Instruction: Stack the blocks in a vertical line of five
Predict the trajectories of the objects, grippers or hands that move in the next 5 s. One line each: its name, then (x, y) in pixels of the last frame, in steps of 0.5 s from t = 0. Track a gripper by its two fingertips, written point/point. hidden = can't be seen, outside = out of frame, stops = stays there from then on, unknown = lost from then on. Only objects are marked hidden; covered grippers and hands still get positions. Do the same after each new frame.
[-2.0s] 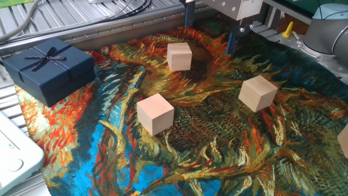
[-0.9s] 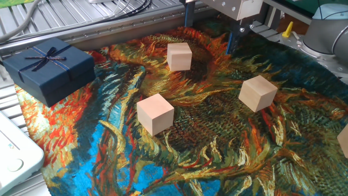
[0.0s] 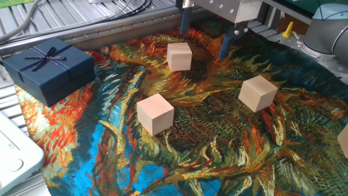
gripper: (184, 34)/(222, 59) (186, 37)/(216, 57) (193, 43)/(208, 53) (198, 48)/(202, 50) (202, 50)/(205, 52) (206, 51)/(209, 53) (205, 51)/(209, 53) (212, 58)/(215, 60) (228, 69)/(232, 71) (235, 75)/(239, 77) (244, 76)/(247, 78)

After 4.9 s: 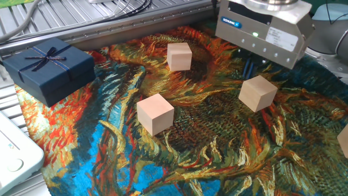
gripper: (244, 77)/(248, 79) (242, 72)/(246, 74) (245, 59)/(249, 60) (252, 62)/(256, 63) (251, 63)/(255, 65) (250, 62)/(253, 64) (250, 62)/(254, 63) (253, 68)/(257, 69) (248, 75)/(260, 80) (245, 76)/(266, 87) (244, 72)/(276, 91)

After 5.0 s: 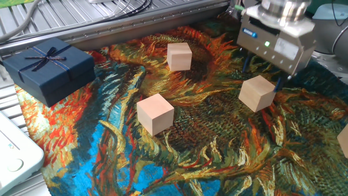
gripper: (244, 72)/(276, 91) (242, 78)/(271, 99) (242, 83)/(269, 104) (245, 85)/(268, 103) (247, 86)/(268, 102) (246, 89)/(266, 105) stops

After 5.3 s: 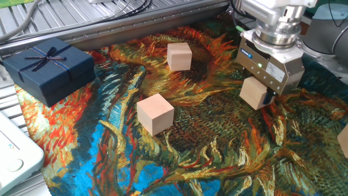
wooden cube: (257, 92) (249, 76) (227, 54) (232, 50) (240, 49) (223, 39) (199, 30) (184, 29) (178, 32) (180, 35) (180, 36)
gripper: (245, 90)/(265, 104) (238, 75)/(262, 86) (216, 53)/(239, 63) (220, 50)/(245, 57) (227, 51)/(252, 57) (210, 43)/(236, 47) (186, 33)/(211, 37) (172, 32)/(196, 35) (166, 36)/(190, 38) (167, 39)/(192, 41) (167, 41)/(192, 42)

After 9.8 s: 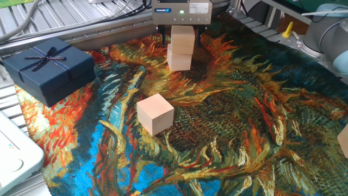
gripper: (164, 45)/(198, 45) (163, 42)/(197, 42) (165, 41)/(190, 41) (164, 44)/(197, 44) (165, 44)/(198, 44) (168, 45)/(202, 43) (169, 45)/(203, 42) (167, 44)/(200, 41) (166, 42)/(199, 39) (166, 38)/(199, 36) (166, 37)/(200, 35)

